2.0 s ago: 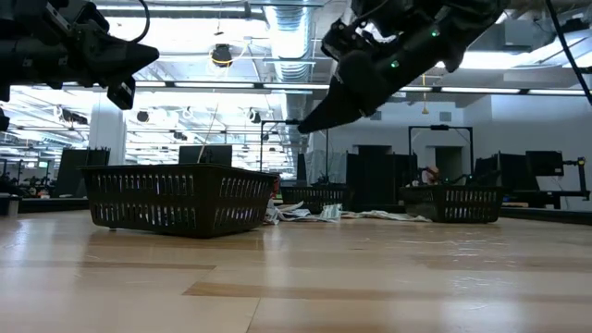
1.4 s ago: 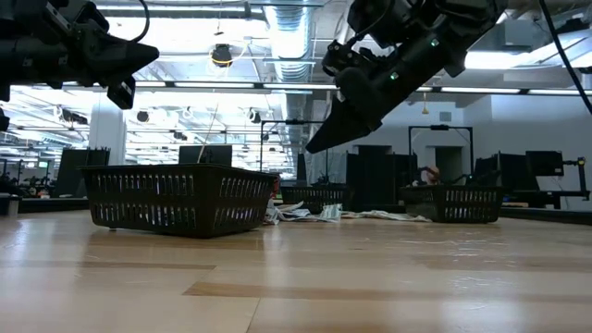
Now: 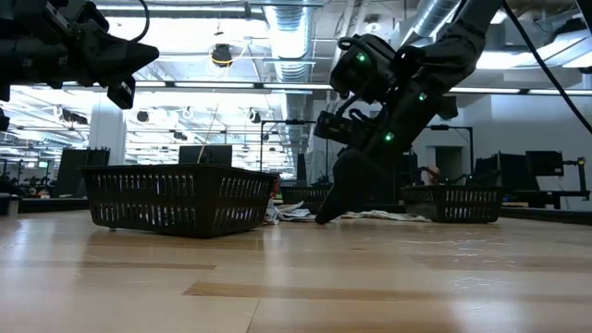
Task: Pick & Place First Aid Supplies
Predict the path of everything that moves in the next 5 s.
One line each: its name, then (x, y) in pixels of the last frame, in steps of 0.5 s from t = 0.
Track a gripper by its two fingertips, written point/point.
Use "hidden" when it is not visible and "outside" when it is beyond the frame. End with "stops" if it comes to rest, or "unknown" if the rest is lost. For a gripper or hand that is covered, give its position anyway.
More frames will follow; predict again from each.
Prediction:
orange and white packet: (321, 218) (330, 218) (333, 163) (332, 134) (331, 128) (330, 128) hidden hidden hidden hidden hidden
robot's left gripper: (158, 55)/(157, 55) (158, 55)/(157, 55) (158, 55)/(157, 55) (158, 55)/(158, 55) (158, 55)/(157, 55) (158, 55)/(157, 55) (158, 55)/(157, 55) (149, 46)/(149, 46) (145, 42)/(144, 42) (165, 64)/(164, 63) (165, 64)/(164, 63)
robot's right gripper: (321, 227)/(323, 222) (333, 229)/(333, 229) (339, 157)/(339, 157) (337, 120)/(337, 120) (338, 114)/(338, 114) (336, 124)/(336, 124) (329, 114)/(329, 114) (321, 148)/(321, 148) (317, 146)/(320, 147) (290, 121)/(291, 123) (289, 180)/(290, 179)

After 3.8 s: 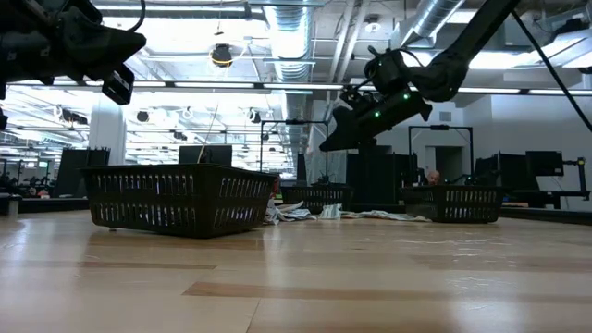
small white packet: (302, 213) (302, 213) (302, 213) (302, 213) (302, 213) (307, 214) (316, 203) (317, 168) (323, 164) (325, 171) (323, 180)
robot's left gripper: (144, 42)/(144, 41) (160, 58)/(160, 57) (165, 64)/(164, 63) stops
robot's right gripper: (320, 149)/(322, 150) (299, 117)/(301, 119) (286, 153)/(286, 154) (296, 207)/(297, 204) (308, 218)/(309, 216) (316, 246)/(316, 246) (312, 186)/(312, 186) (317, 167)/(317, 167) (323, 163)/(323, 163) (322, 169)/(322, 169) (321, 175)/(324, 174)

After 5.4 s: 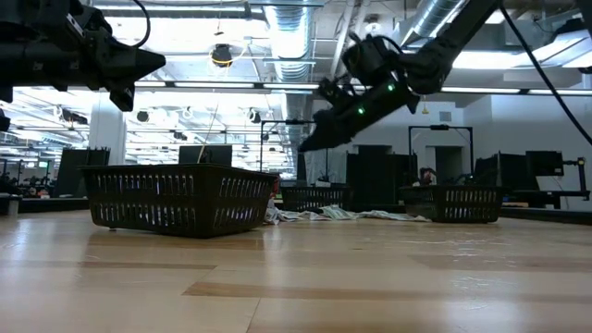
small white packet: (310, 216) (310, 216) (310, 216) (310, 216) (310, 216) (310, 216) (310, 214) (309, 204) (309, 195) (309, 177) (308, 157)
robot's right gripper: (297, 150)/(299, 149) (291, 160)/(293, 159) (306, 178)/(306, 176) (314, 190)/(315, 188) (314, 190)/(315, 188) (311, 187)/(313, 186) (308, 229)/(310, 226) (311, 232)/(313, 230) (316, 216)/(316, 216) (305, 140)/(305, 140) (305, 139)/(305, 139)

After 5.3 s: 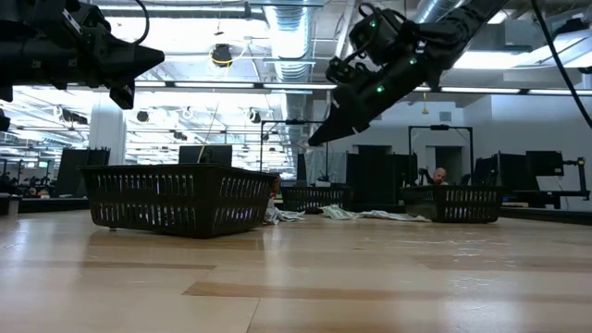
flat white sachet: (289, 216) (289, 216) (289, 216) (289, 216) (289, 216) (289, 216) (289, 216) (289, 216) (290, 200) (299, 182) (312, 163)
robot's right gripper: (308, 142)/(308, 142) (326, 152)/(326, 152) (327, 160)/(328, 160) (324, 157)/(329, 157) (295, 138)/(297, 141) (284, 172)/(285, 173) (284, 218)/(285, 216) (289, 223)/(289, 221) (289, 209)/(290, 209) (292, 142)/(292, 142) (311, 142)/(311, 142)

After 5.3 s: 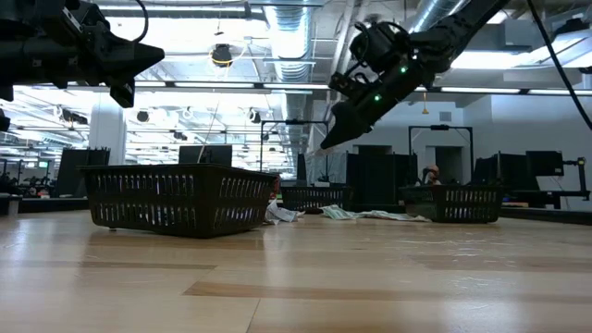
flat white sachet: (320, 153) (321, 168) (321, 184) (321, 184) (321, 184) (321, 184) hidden hidden hidden (321, 184) (321, 184)
crumpled white packet: (279, 213) (279, 213) (279, 213) (279, 213) (279, 213) (279, 213) (279, 213) (281, 213) (293, 179) (301, 153) (290, 148)
robot's right gripper: (321, 147)/(321, 147) (324, 168)/(324, 168) (313, 158)/(318, 158) (282, 142)/(285, 144) (281, 150)/(282, 151) (282, 153)/(283, 154) (284, 220)/(285, 219) (289, 219)/(290, 219) (301, 165)/(301, 165) (311, 160)/(311, 160) (309, 159)/(309, 159)

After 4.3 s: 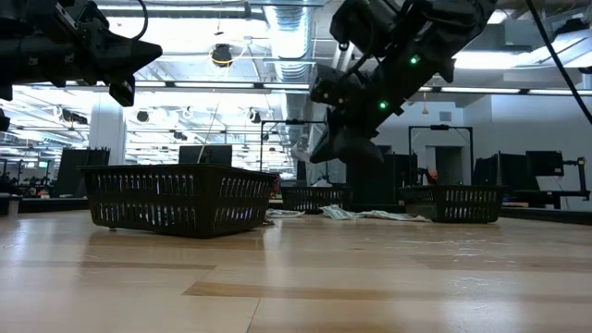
crumpled white packet: (302, 154) (300, 153) (276, 141) (268, 131) (261, 122) hidden hidden hidden hidden hidden hidden
robot's right gripper: (311, 160)/(311, 160) (310, 160)/(310, 160) (288, 149)/(288, 149) (274, 134)/(274, 134) (273, 128)/(272, 127) (257, 114)/(256, 114) (240, 122)/(236, 114) (236, 122)/(227, 104) (289, 127)/(291, 121) (293, 154)/(291, 156) (266, 178)/(264, 177)

